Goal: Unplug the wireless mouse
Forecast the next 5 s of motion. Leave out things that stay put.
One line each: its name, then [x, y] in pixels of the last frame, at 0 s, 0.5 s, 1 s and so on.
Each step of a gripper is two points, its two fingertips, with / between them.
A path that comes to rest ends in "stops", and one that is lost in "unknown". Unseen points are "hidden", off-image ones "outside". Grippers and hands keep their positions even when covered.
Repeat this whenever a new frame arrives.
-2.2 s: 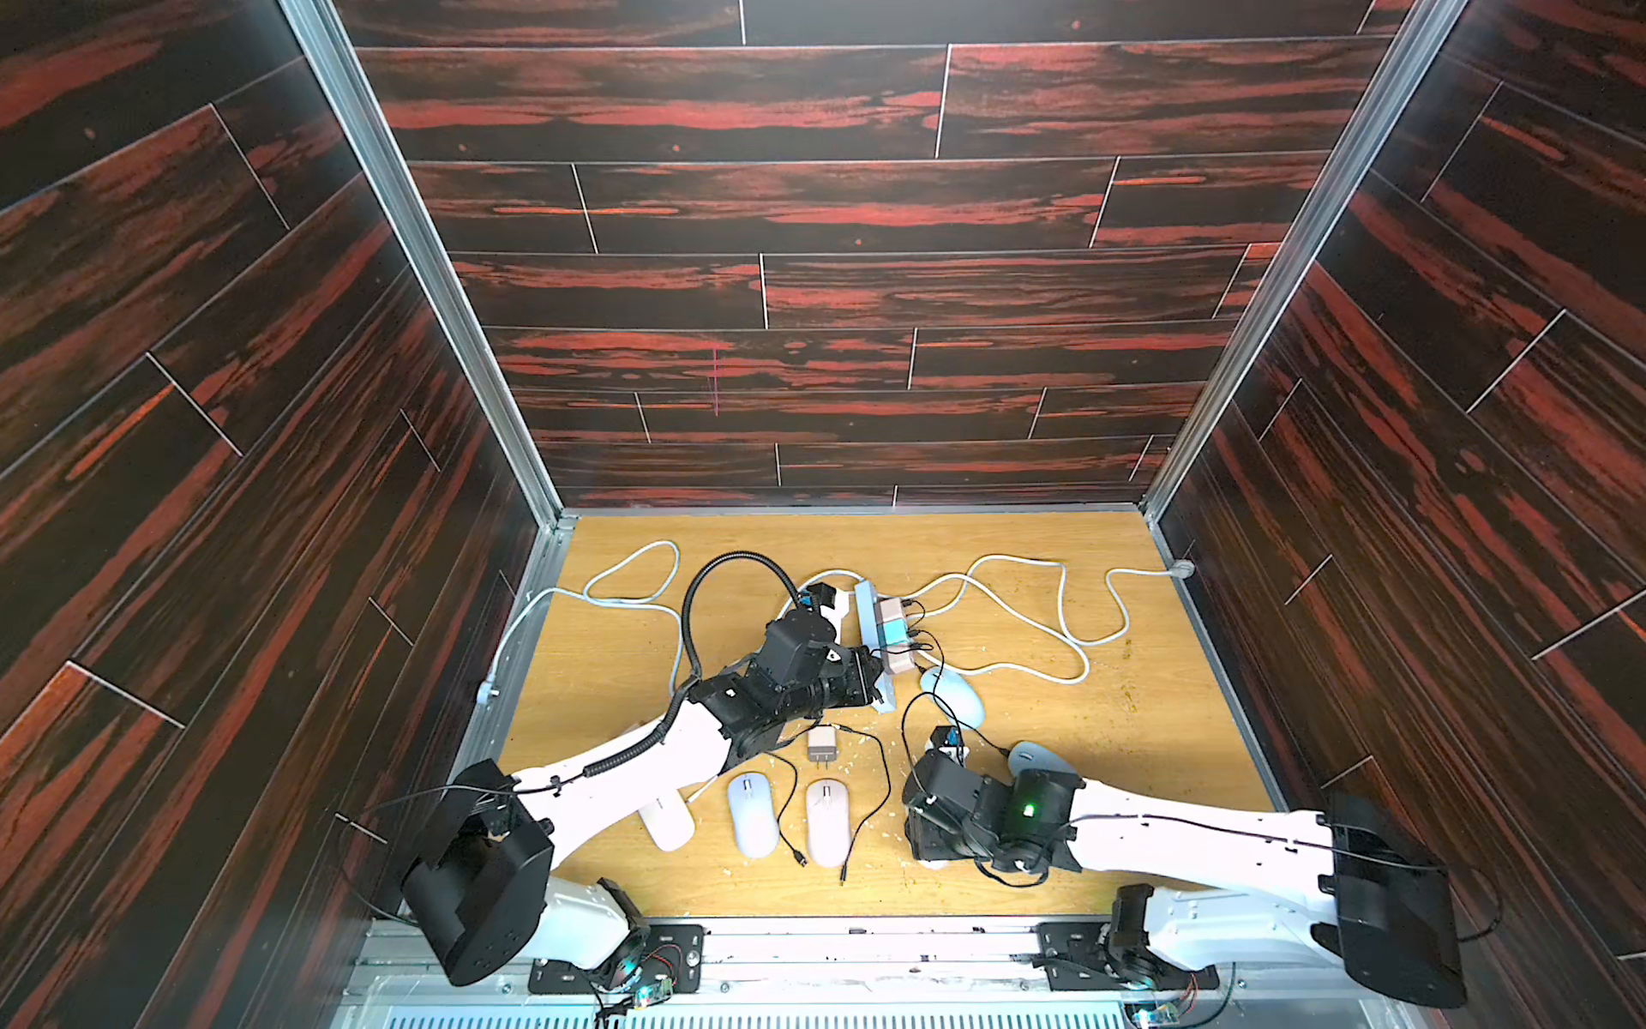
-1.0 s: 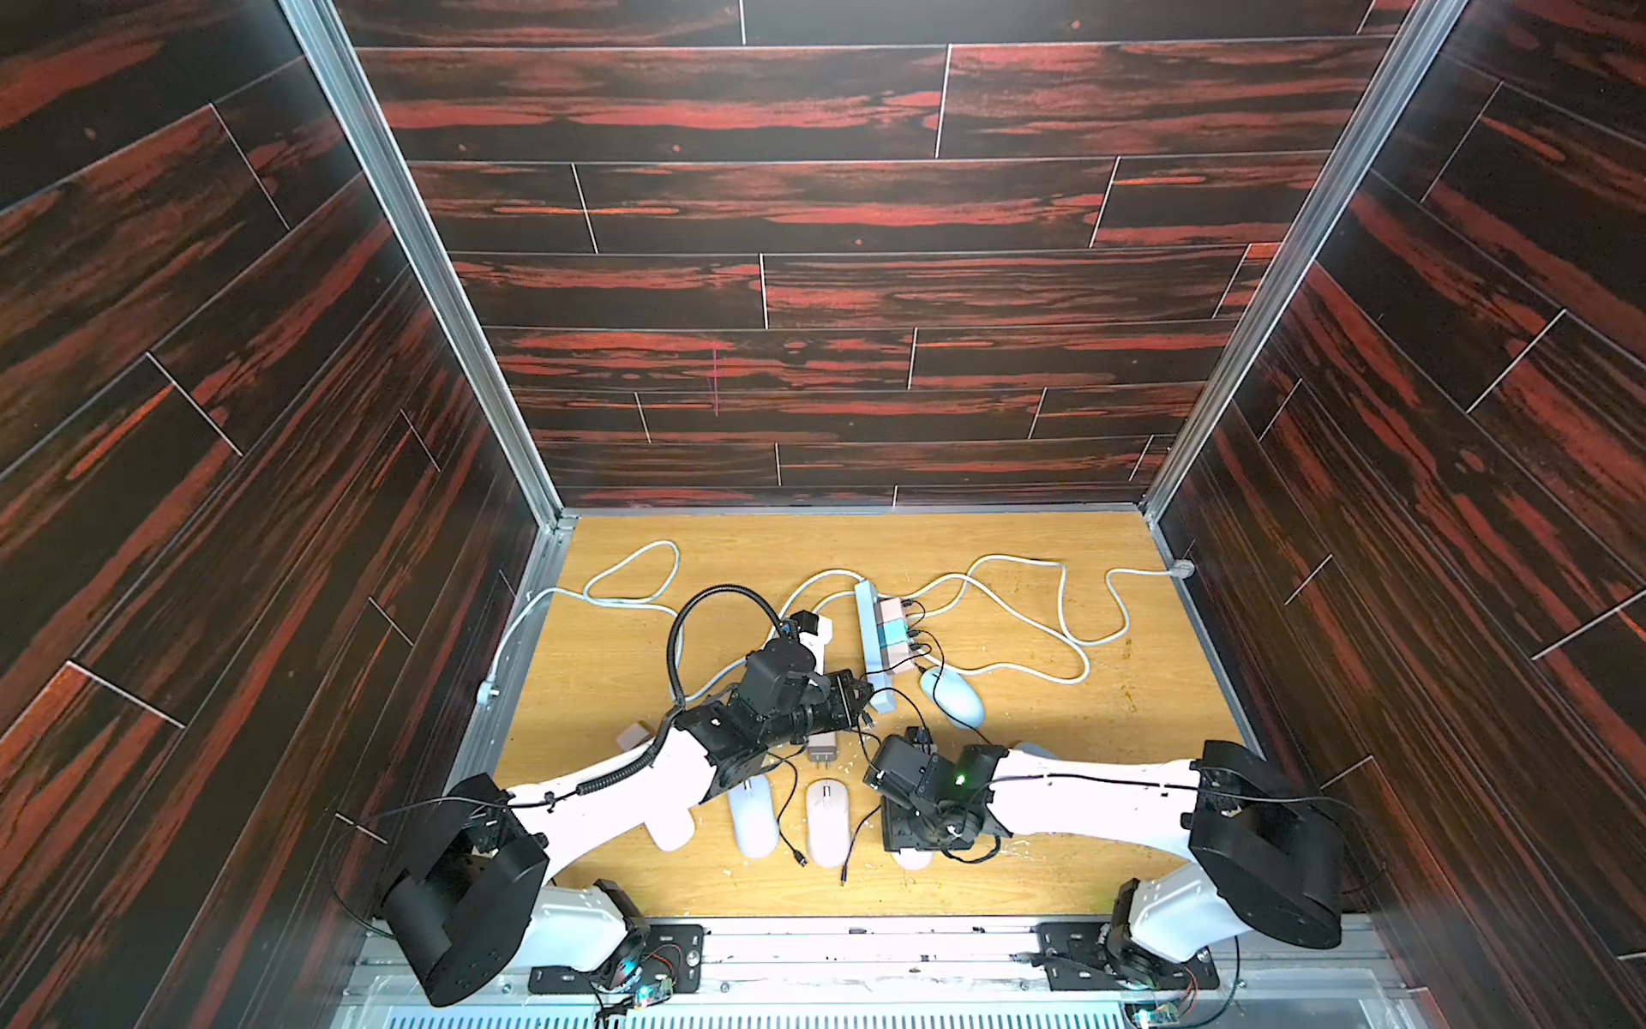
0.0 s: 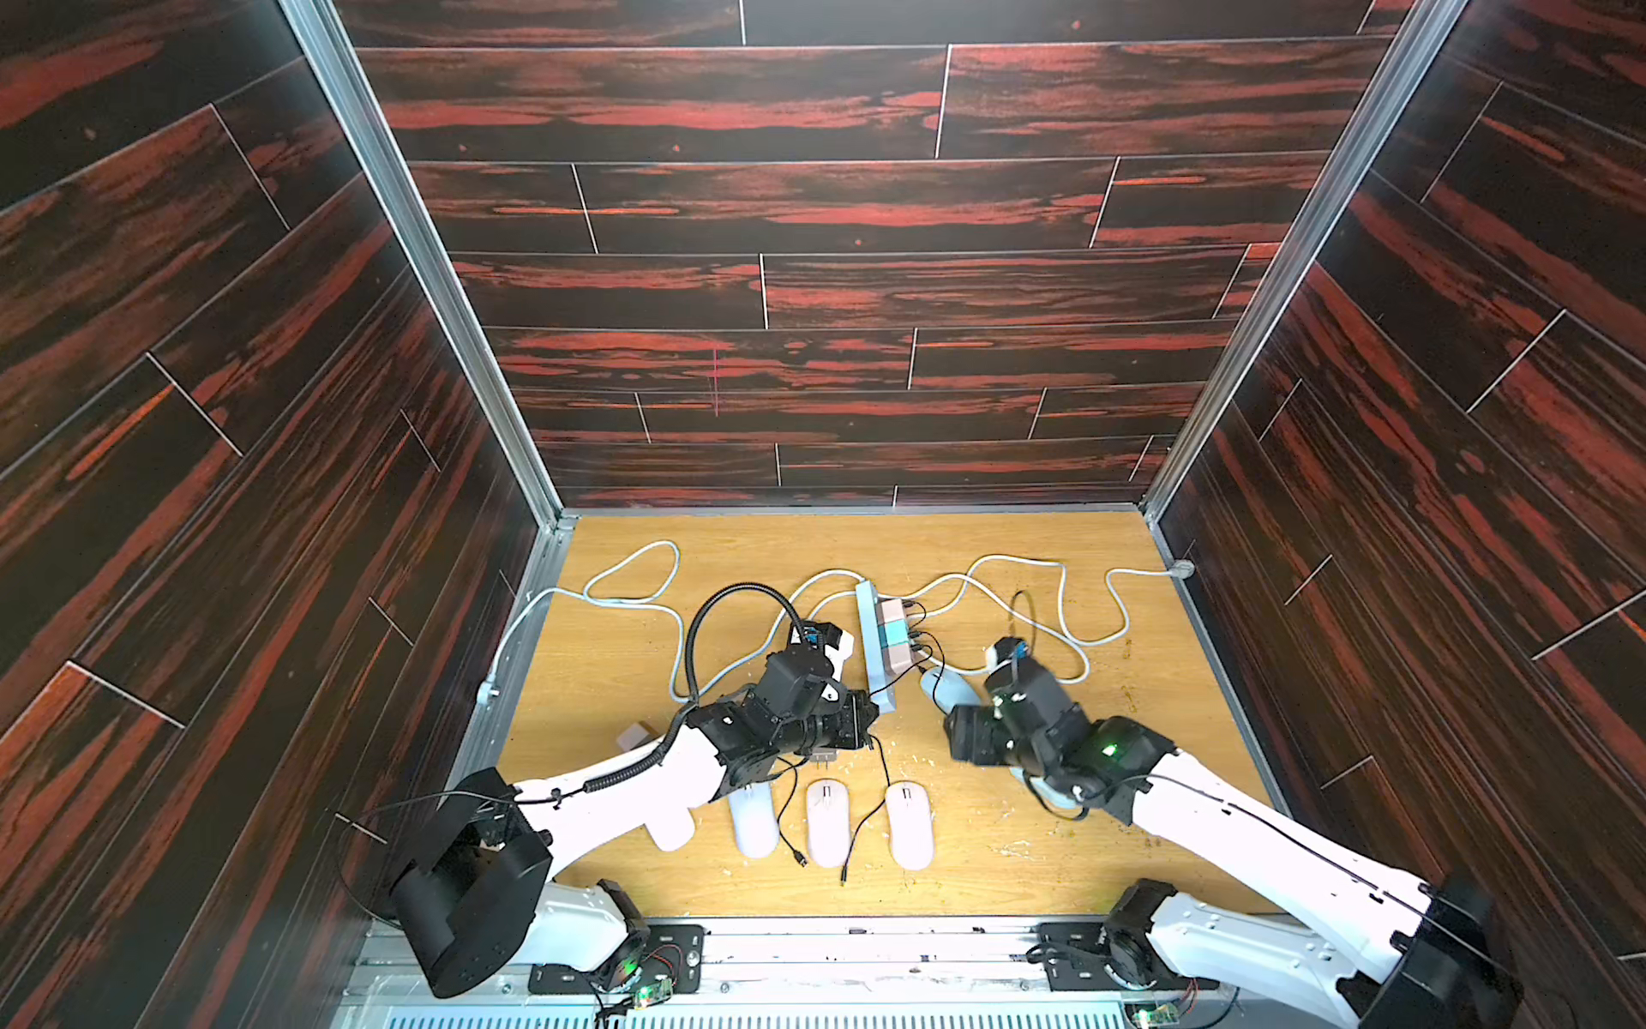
robot's left gripper: [876, 712]/[877, 712] [881, 722]/[882, 722] [883, 722]/[884, 722] [882, 726]/[883, 726] [883, 723]/[885, 723] [885, 720]/[886, 721] [884, 722]/[886, 722] [836, 686]/[872, 688] [840, 682]/[877, 682] [863, 684]/[886, 682] [865, 667]/[880, 662]
robot's right gripper: [946, 724]/[999, 725] [936, 667]/[964, 684] [912, 659]/[932, 678] [899, 644]/[916, 662] [893, 653]/[909, 669] [888, 655]/[903, 669] [889, 655]/[898, 663] [888, 655]/[897, 662] [889, 654]/[897, 662] [889, 653]/[897, 661] [886, 636]/[895, 644]

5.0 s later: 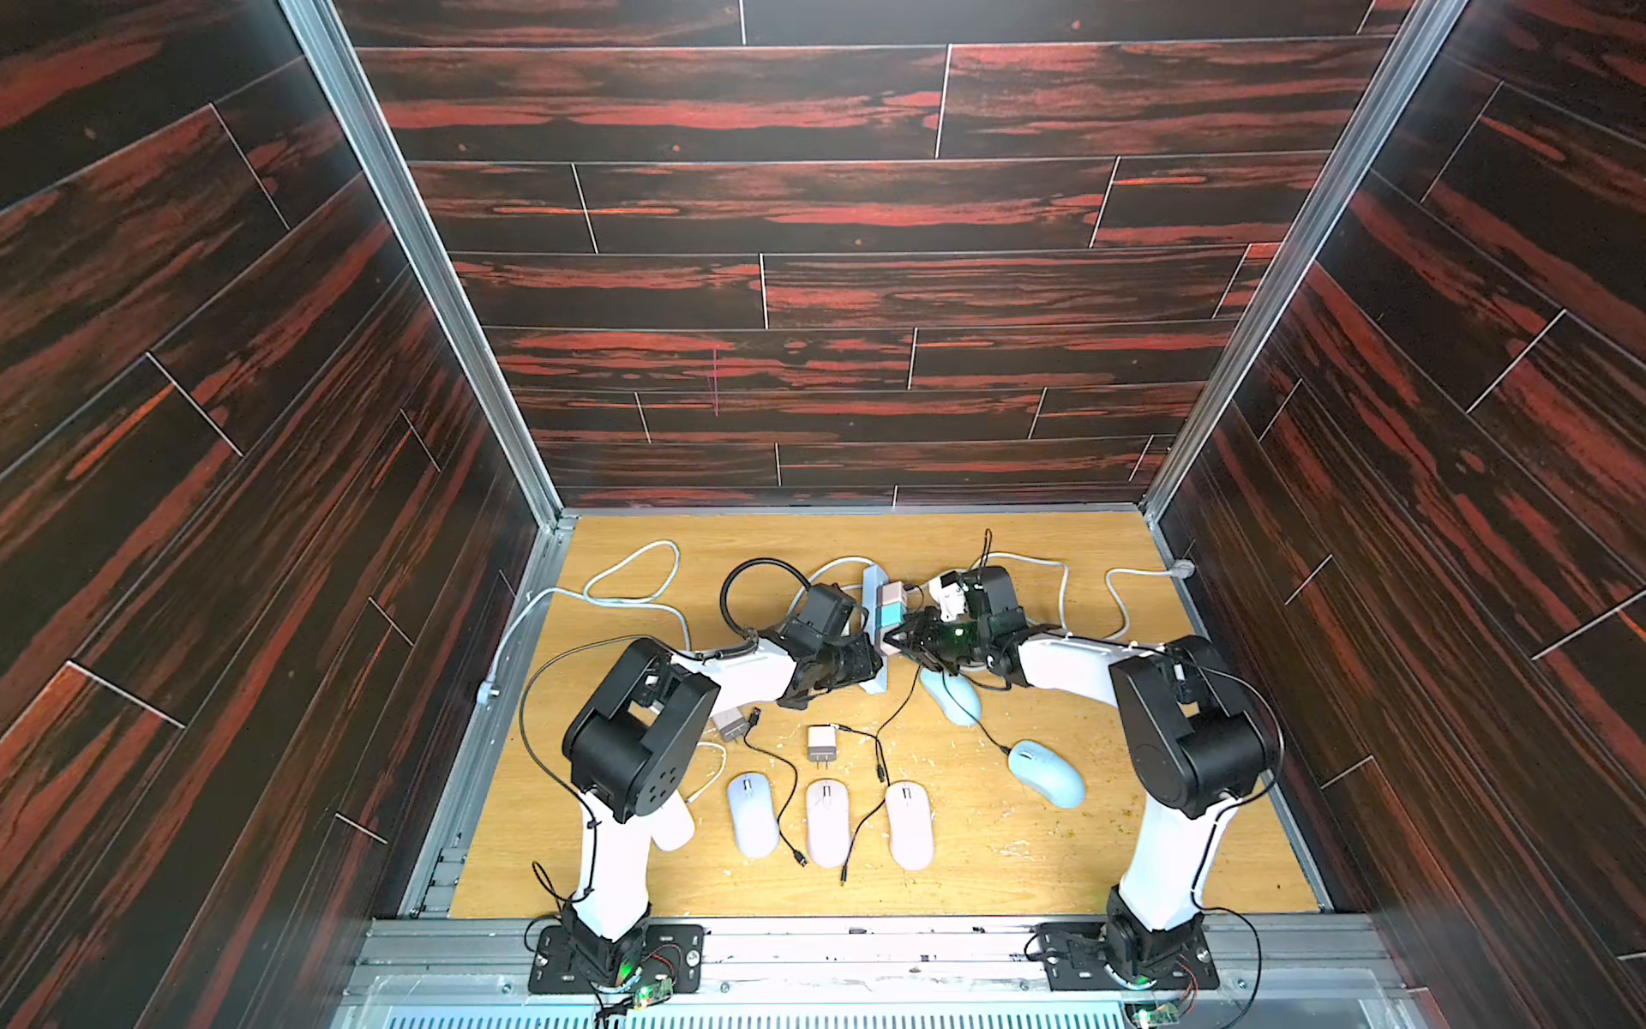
light blue mouse: [1044, 774] [1042, 769] [1040, 763] [1039, 759] [1039, 759] [1021, 740] stops
light blue mouse: [952, 692] [950, 687] [948, 683] [946, 679] [946, 679] [928, 661] stops
pink USB charger: [895, 643] [900, 641] [904, 639] [908, 638] [908, 638] [910, 622] [930, 617] [965, 622] [948, 630] [925, 649] [919, 655]
black USB cable: [903, 705] [904, 702] [905, 699] [905, 697] [905, 697] [907, 683] [913, 664] [919, 632] stops
robot's left gripper: [865, 667]/[880, 662] [864, 656]/[877, 651] [871, 660]/[884, 655] [876, 663]/[889, 658] [875, 664]/[888, 659] [845, 647]/[857, 640] [834, 649]/[859, 638] [807, 586]/[864, 584] [853, 629]/[896, 685] [892, 632]/[921, 691] [902, 640]/[923, 685]
robot's right gripper: [886, 636]/[895, 644] [883, 626]/[892, 634] [893, 631]/[902, 638] [899, 633]/[908, 641] [899, 634]/[909, 642] [903, 619]/[911, 626] [925, 608]/[934, 612] [967, 621]/[980, 622] [948, 636]/[959, 636] [916, 658]/[927, 656] [905, 666]/[916, 664]

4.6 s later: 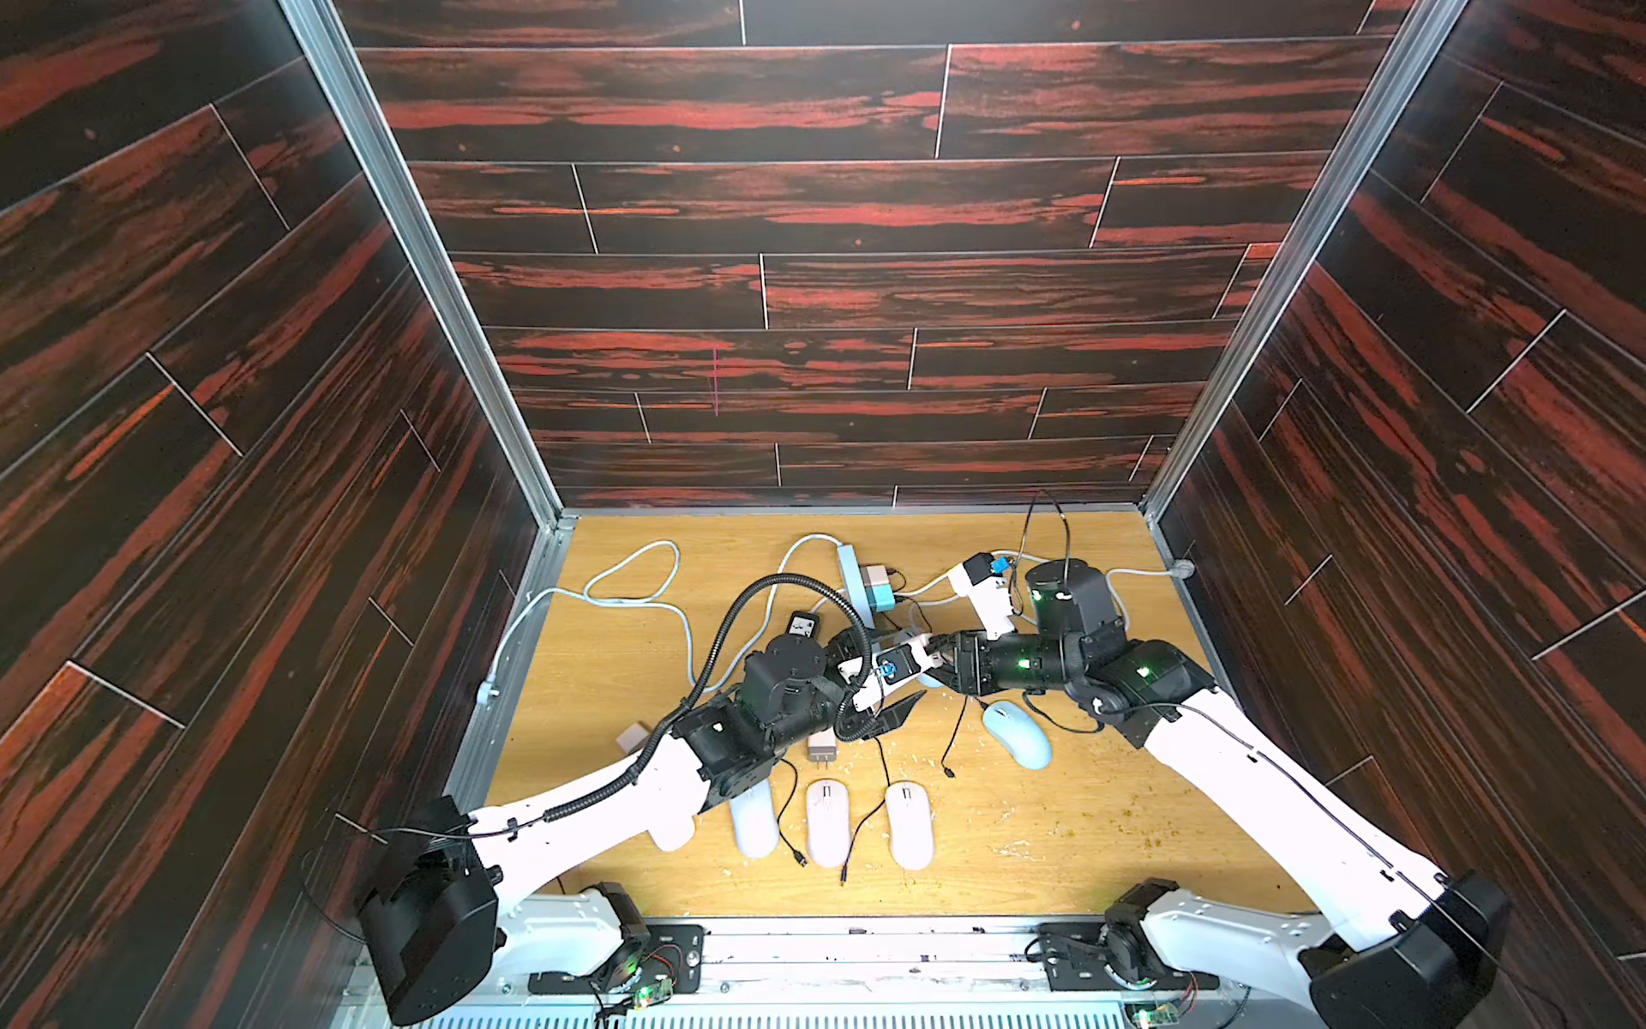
pink USB charger: [921, 653] [919, 655] [918, 656] [919, 661] [920, 670] [918, 671] [916, 681] [913, 690] [879, 665] [836, 632] [808, 614]
black USB cable: [962, 707] [959, 712] [961, 705] [966, 696] [964, 704] [962, 702] [976, 695] [990, 688] [992, 731] [991, 787] [987, 819]
robot's left gripper: [897, 635]/[922, 690] [903, 641]/[922, 683] [905, 647]/[921, 678] [906, 648]/[920, 680] [906, 659]/[918, 692] [905, 661]/[916, 694] [905, 663]/[916, 696] [899, 675]/[909, 708] [880, 666]/[895, 696] [822, 622]/[850, 637] [793, 613]/[822, 619]
robot's right gripper: [912, 660]/[924, 659] [905, 666]/[916, 664] [904, 667]/[916, 665] [920, 658]/[945, 651] [920, 654]/[939, 649] [918, 659]/[930, 657] [919, 658]/[925, 657] [953, 634]/[959, 632] [967, 633]/[976, 633] [960, 693]/[969, 693] [961, 771]/[971, 772]

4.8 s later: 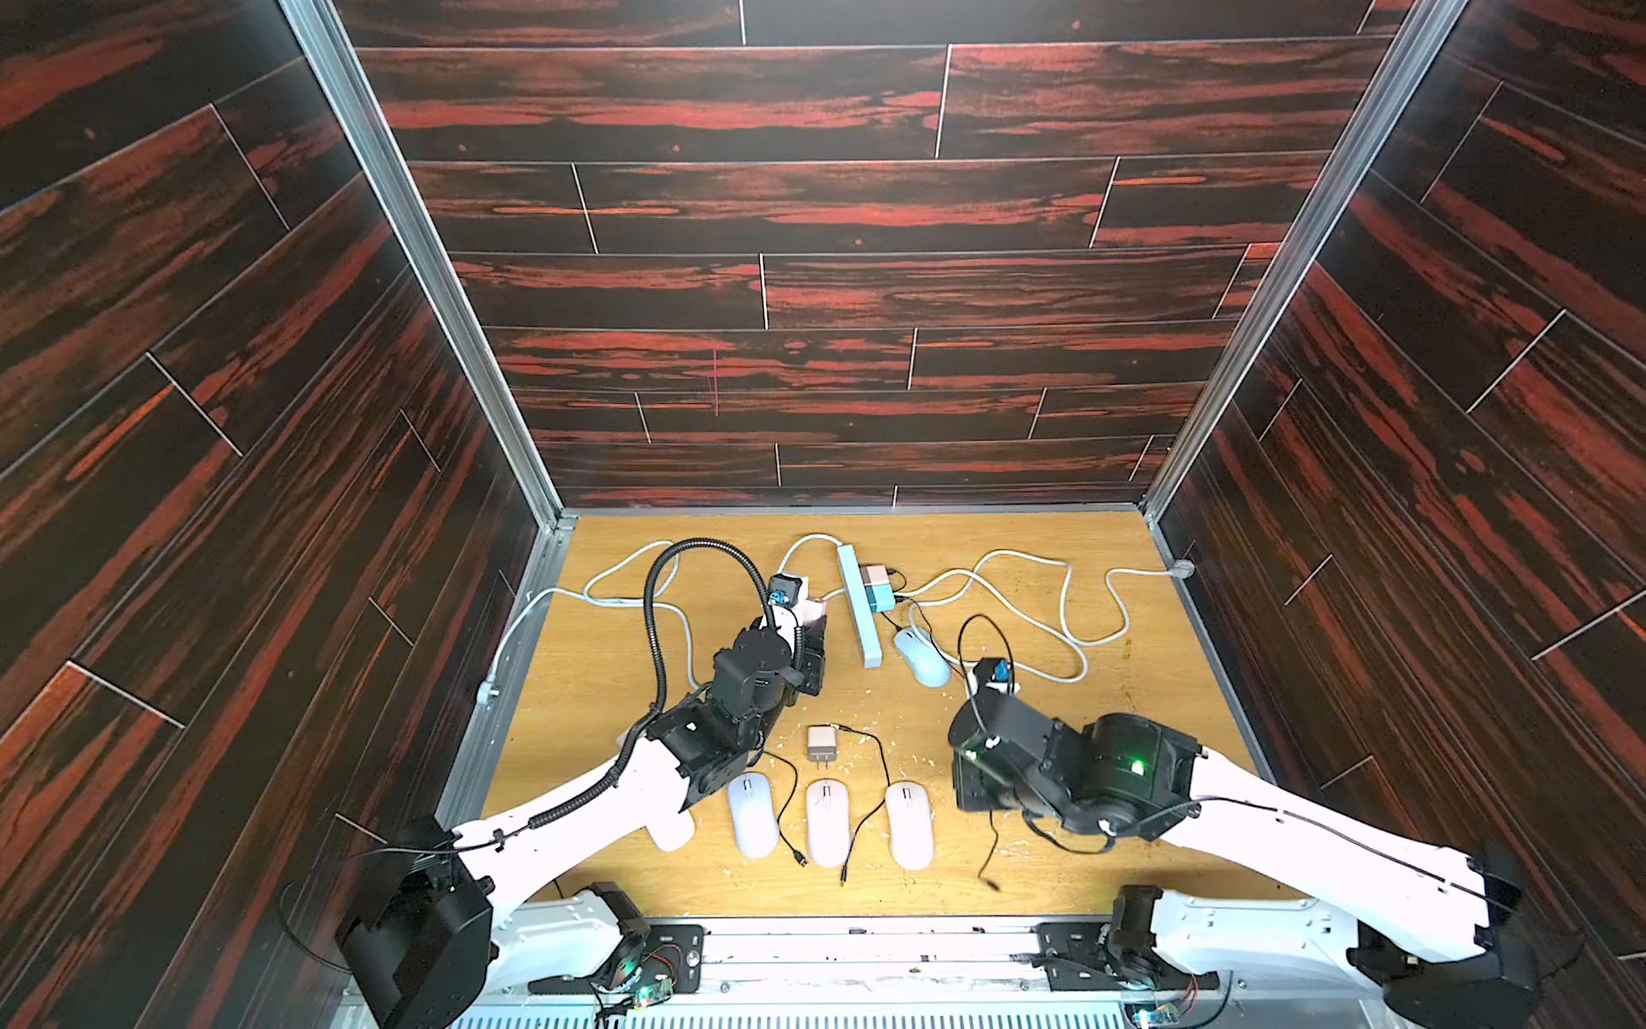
pink USB charger: [810, 612] [805, 617] [800, 621] [795, 625] hidden hidden hidden hidden hidden hidden [900, 743]
black USB cable: [990, 821] [982, 815] [973, 810] [964, 805] stops
robot's left gripper: [795, 612]/[824, 620] [795, 621]/[824, 627] [783, 620]/[813, 626] [778, 632]/[808, 637] [826, 664]/[855, 662] [888, 727]/[915, 724] [895, 746]/[922, 743] [881, 753]/[918, 748] [875, 733]/[926, 730] [864, 673]/[936, 677] [817, 661]/[885, 662]
robot's right gripper: [956, 768]/[966, 767] [948, 743]/[957, 743] [926, 712]/[934, 711] [917, 715]/[952, 713] [931, 672]/[975, 676] [995, 675]/[1036, 690] [1008, 686]/[1050, 702] [1009, 692]/[1052, 708] [1002, 693]/[1052, 709] [1000, 700]/[1055, 719] [996, 709]/[1052, 719]

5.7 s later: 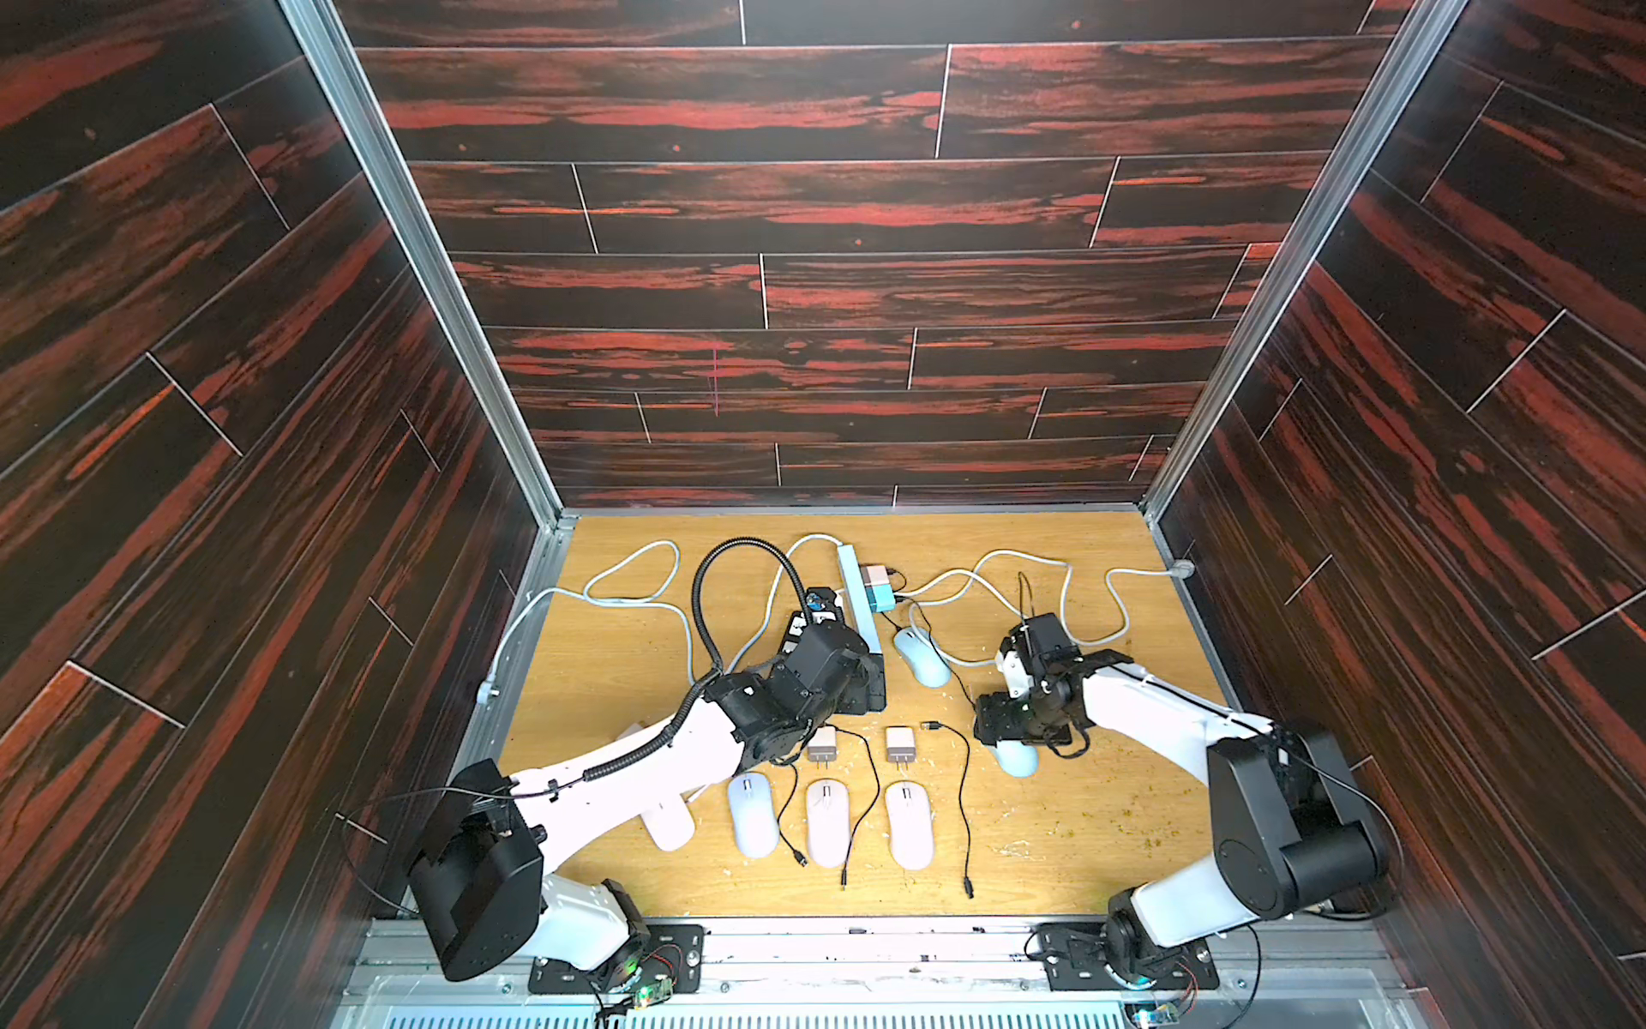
light blue mouse: [1011, 741] [1003, 746] [998, 749] [998, 749] [998, 749] [989, 741] [975, 728] [972, 710] [967, 705] [957, 713] [956, 714]
robot's left gripper: [820, 665]/[880, 667] [822, 668]/[881, 669] [823, 668]/[880, 669] [826, 667]/[883, 666] [828, 668]/[884, 668] [834, 669]/[888, 667] [882, 673]/[928, 662] [886, 656]/[926, 641] [875, 647]/[915, 632] [914, 649]/[943, 639] [935, 655]/[955, 648]
robot's right gripper: [976, 734]/[1025, 734] [972, 752]/[1017, 748] [972, 755]/[1013, 752] [972, 755]/[1015, 753] [975, 760]/[1018, 758] [978, 742]/[1014, 740] [958, 741]/[989, 738] [953, 721]/[982, 715] [949, 717]/[975, 708] [940, 727]/[966, 717] [937, 730]/[964, 720]

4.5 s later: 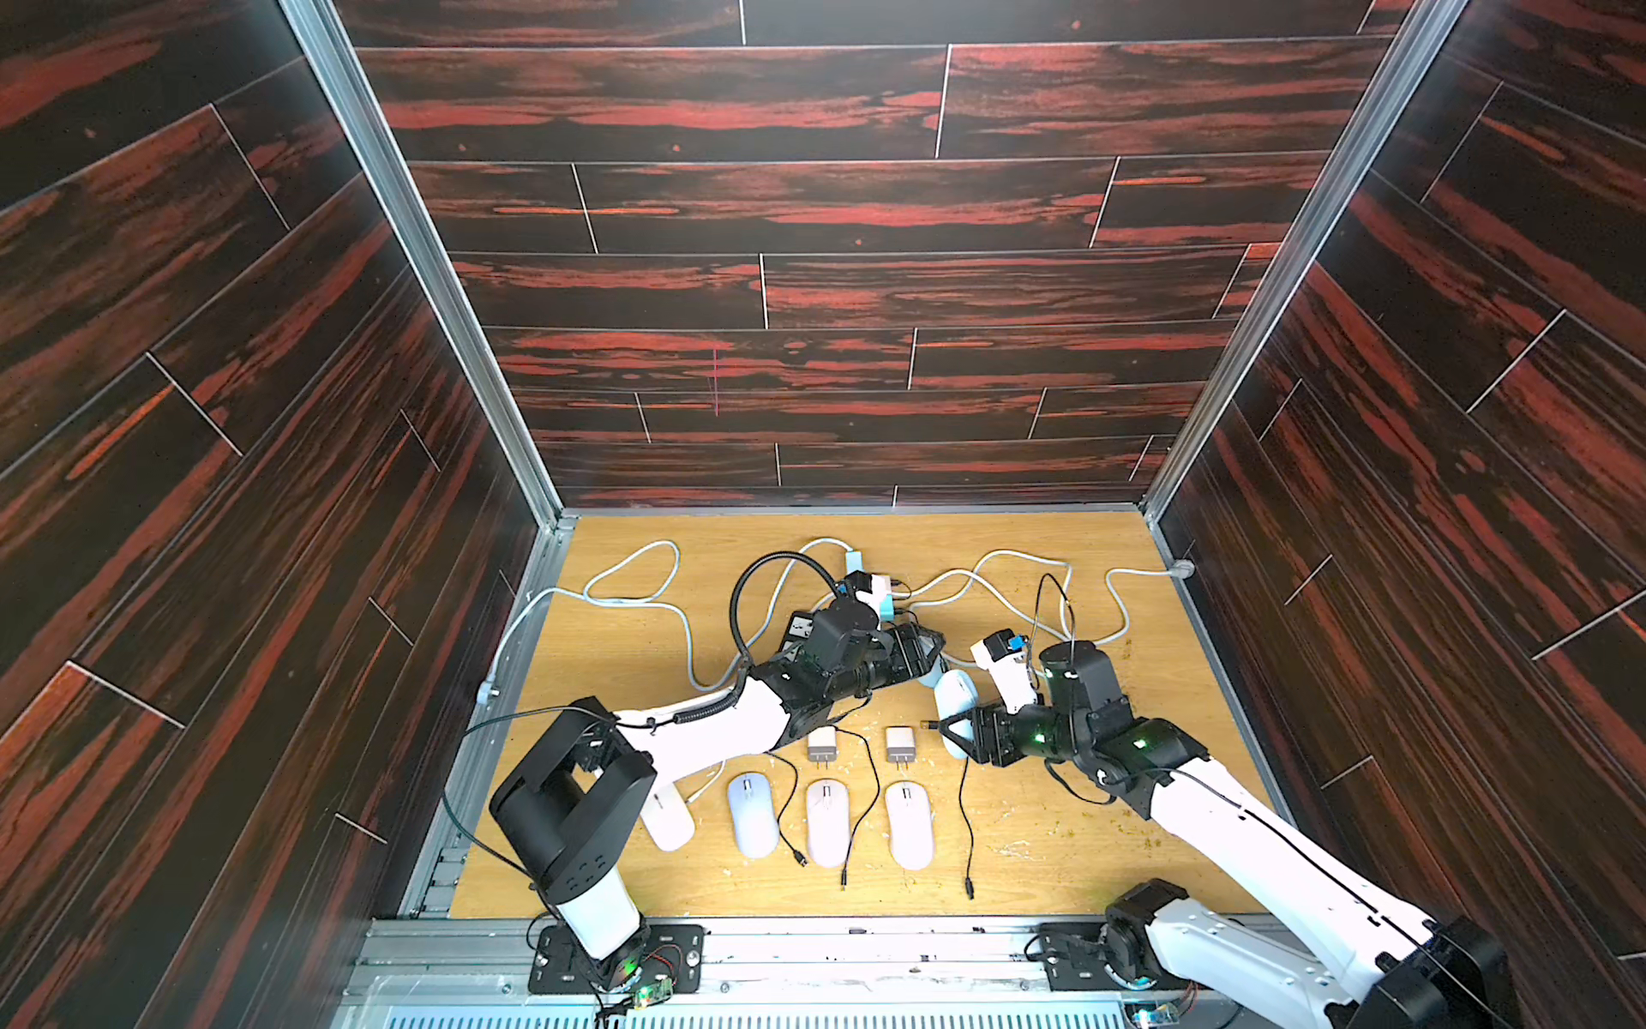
light blue mouse: [957, 713] [956, 714] [954, 715] [951, 743] [963, 778] [986, 804] [998, 821] stops
black USB cable: [921, 628] [921, 628] [921, 628] [919, 628] [917, 628] [916, 630] [916, 631] [910, 638] [898, 643] [886, 642] [879, 643]
robot's left gripper: [914, 649]/[943, 639] [935, 655]/[955, 648] [942, 642]/[948, 640] [940, 645]/[942, 645] [932, 629]/[933, 629] [928, 637]/[929, 637] [927, 639]/[928, 638] [918, 657]/[919, 657] [896, 670]/[897, 670] [872, 679]/[874, 678] [858, 679]/[859, 679]
robot's right gripper: [940, 727]/[966, 717] [937, 730]/[964, 720] [937, 731]/[964, 720] [936, 743]/[965, 735] [956, 786]/[992, 784] [989, 820]/[1028, 824] [976, 829]/[1019, 830] [976, 800]/[1036, 808] [949, 711]/[1003, 721] [929, 656]/[968, 674] [896, 619]/[919, 638]

